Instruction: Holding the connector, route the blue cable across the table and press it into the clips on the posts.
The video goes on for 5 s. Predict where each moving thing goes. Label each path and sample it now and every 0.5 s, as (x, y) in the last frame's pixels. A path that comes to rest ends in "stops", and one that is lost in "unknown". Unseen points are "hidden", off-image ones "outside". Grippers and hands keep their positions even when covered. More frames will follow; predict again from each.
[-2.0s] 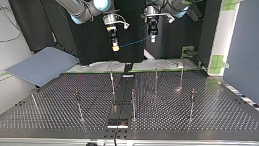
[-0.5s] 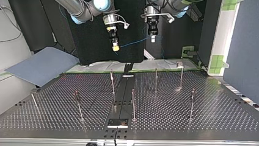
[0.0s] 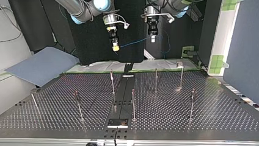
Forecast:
blue cable with connector: (148, 38) (147, 38) (147, 38) (147, 38) (147, 38) (147, 38) (147, 38) (147, 38) (150, 35) (152, 35) (155, 42)
robot's left gripper: (153, 41) (153, 41) (153, 41) (153, 41) (153, 41) (153, 41) (153, 42) (153, 42) (154, 38) (155, 38) (159, 48)
robot's right gripper: (117, 48) (117, 48) (117, 48) (117, 48) (117, 48) (117, 48) (117, 48) (117, 48) (121, 45) (121, 42) (127, 48)

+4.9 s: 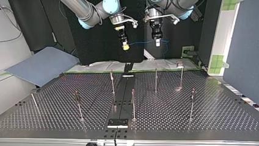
blue cable with connector: (154, 41) (160, 48) (168, 50) (173, 55) (175, 60) (178, 65) (182, 70) (187, 76) (191, 82) (193, 87) (194, 89)
robot's left gripper: (158, 45) (168, 52) (177, 54) (180, 58) (186, 65) (188, 70) (193, 73) (197, 80) (200, 87) (204, 90) (205, 92)
robot's right gripper: (126, 46) (131, 55) (137, 58) (142, 62) (144, 66) (149, 69) (150, 76) (154, 87) (158, 93) (161, 100) (163, 99)

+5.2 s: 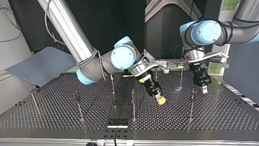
blue cable with connector: (194, 89) (194, 90) (194, 90) (194, 89) (194, 89) (192, 88) (189, 83) (183, 78) (177, 74) (174, 73) (173, 73)
robot's left gripper: (205, 92) (207, 96) (210, 103) (214, 104) (212, 101) (216, 101) (211, 91) (196, 79) (182, 64) (177, 64) (174, 68)
robot's right gripper: (161, 98) (158, 98) (156, 99) (153, 100) (152, 101) (151, 103) (156, 103) (158, 101) (158, 97) (159, 93) (163, 90)

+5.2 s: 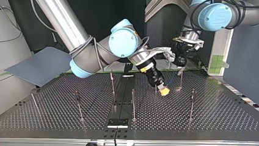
blue cable with connector: (173, 73) (174, 73) (173, 73) (180, 76) (187, 79) (193, 83) (194, 84) (194, 86) (194, 88) stops
robot's left gripper: (175, 71) (172, 73) (177, 79) (183, 79) (202, 84) (204, 88) (206, 92) (207, 94) (208, 95) (210, 99) (211, 106)
robot's right gripper: (164, 89) (164, 88) (164, 88) (164, 88) (167, 88) (166, 89) (166, 93) (164, 93) (160, 92) (157, 94) (155, 95)

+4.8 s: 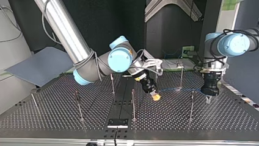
blue cable with connector: (194, 90) (194, 90) (194, 89) (193, 89) (193, 89) (193, 89) (195, 90) (195, 90) (195, 90) (195, 88) (187, 80)
robot's left gripper: (210, 103) (212, 106) (216, 103) (211, 98) (203, 98) (204, 98) (210, 101) (213, 106) (214, 105) (216, 95) (199, 80)
robot's right gripper: (156, 94) (150, 98) (152, 98) (154, 98) (157, 98) (157, 98) (156, 98) (153, 100) (150, 102) (153, 100) (154, 102)

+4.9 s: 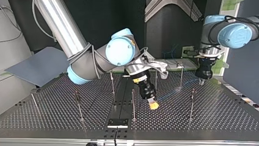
blue cable with connector: (189, 81) (179, 76) (168, 71) (166, 66) (169, 64) (170, 64) (170, 64) (171, 64) (173, 65) (176, 68) (180, 70)
robot's left gripper: (202, 84) (187, 64) (188, 57) (182, 58) (173, 57) (170, 59) (171, 65) (172, 67) (173, 68) (175, 69) (192, 80)
robot's right gripper: (154, 102) (156, 97) (153, 91) (155, 81) (159, 82) (161, 80) (162, 80) (161, 81) (161, 81) (160, 81) (164, 84)

